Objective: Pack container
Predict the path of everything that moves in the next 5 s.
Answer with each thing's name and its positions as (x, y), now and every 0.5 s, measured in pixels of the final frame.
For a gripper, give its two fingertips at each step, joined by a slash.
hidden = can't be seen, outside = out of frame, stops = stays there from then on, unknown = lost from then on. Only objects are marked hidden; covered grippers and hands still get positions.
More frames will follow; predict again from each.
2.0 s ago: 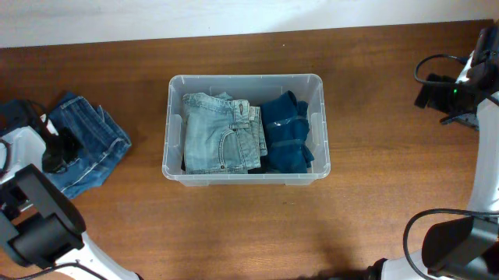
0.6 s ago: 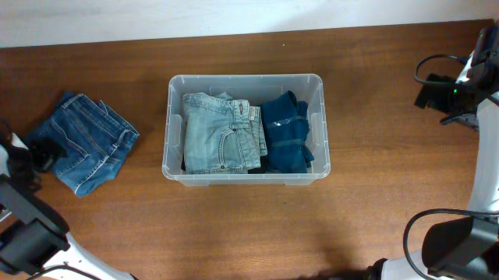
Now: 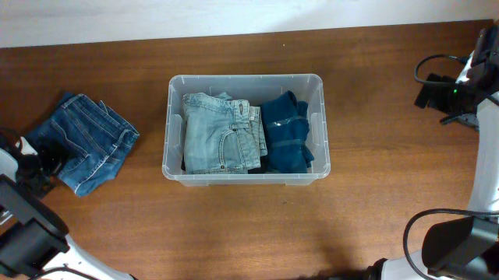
folded medium-blue jeans: (84, 143) (84, 143) (84, 142) (78, 137) (62, 125) (102, 85) (207, 37) (312, 47) (332, 66) (337, 85) (314, 97)
robot's left gripper: (57, 183)/(78, 154) (62, 175)/(80, 146) (68, 171)/(81, 153) (75, 161)/(76, 160) (50, 130)/(52, 127) (85, 76)/(87, 74) (200, 31)/(203, 30) (304, 38)/(306, 39) (338, 61)/(341, 61) (332, 79)/(335, 80) (314, 95)/(316, 96)

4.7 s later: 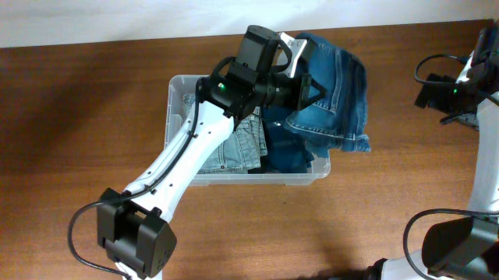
folded medium-blue jeans: (326, 93) (305, 99) (287, 105) (270, 114) (266, 116) (264, 117) (264, 119) (262, 120) stops
robot's left gripper: (325, 90)/(327, 91) (298, 94)/(301, 94) (263, 105)/(266, 104) (240, 111)/(258, 110) (214, 98)/(251, 98) (281, 71)/(281, 71) (276, 97)/(276, 97) (264, 104)/(264, 104) (249, 82)/(249, 82) (233, 93)/(233, 93) (233, 99)/(233, 99)

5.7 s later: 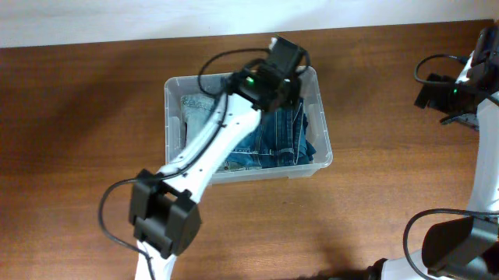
robot's left gripper: (285, 88)/(285, 88) (296, 105)/(297, 105) (274, 119)/(275, 119) (269, 136)/(269, 136) (248, 115)/(248, 115) (145, 149)/(145, 149) (100, 200)/(122, 191) (164, 187)/(200, 178) (179, 198)/(213, 192) (169, 206)/(205, 199) (159, 214)/(196, 206)

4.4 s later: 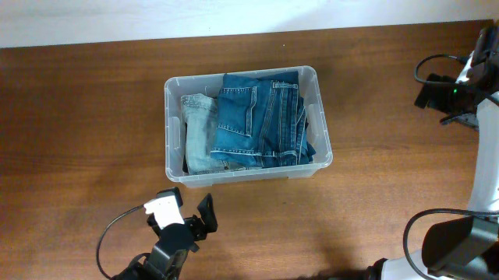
robot's left gripper: (174, 203)/(209, 196) (160, 215)/(196, 206) (158, 214)/(195, 205) (148, 210)/(184, 197) (104, 211)/(131, 186) (94, 209)/(133, 189) (115, 194)/(159, 192) stops
robot's right gripper: (424, 105)/(466, 122) (424, 105)/(466, 122) (424, 105)/(466, 122) (424, 104)/(466, 122) (424, 105)/(466, 122) (424, 105)/(466, 122) (424, 104)/(466, 122) (424, 105)/(466, 122) (424, 105)/(466, 122) (423, 104)/(466, 122) (416, 94)/(469, 110)

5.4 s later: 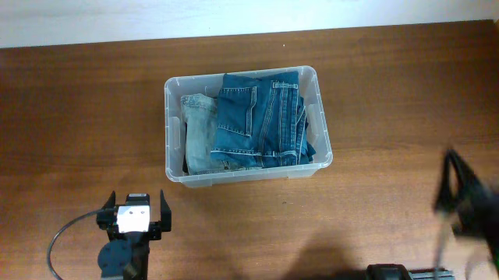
robot's right gripper: (428, 155)/(497, 167) (457, 277)/outside (422, 239)/(489, 245) (385, 180)/(440, 181) (364, 162)/(413, 156) (357, 159)/(404, 152) (351, 160)/(395, 155) (337, 168)/(380, 159) (335, 174)/(375, 165) stops

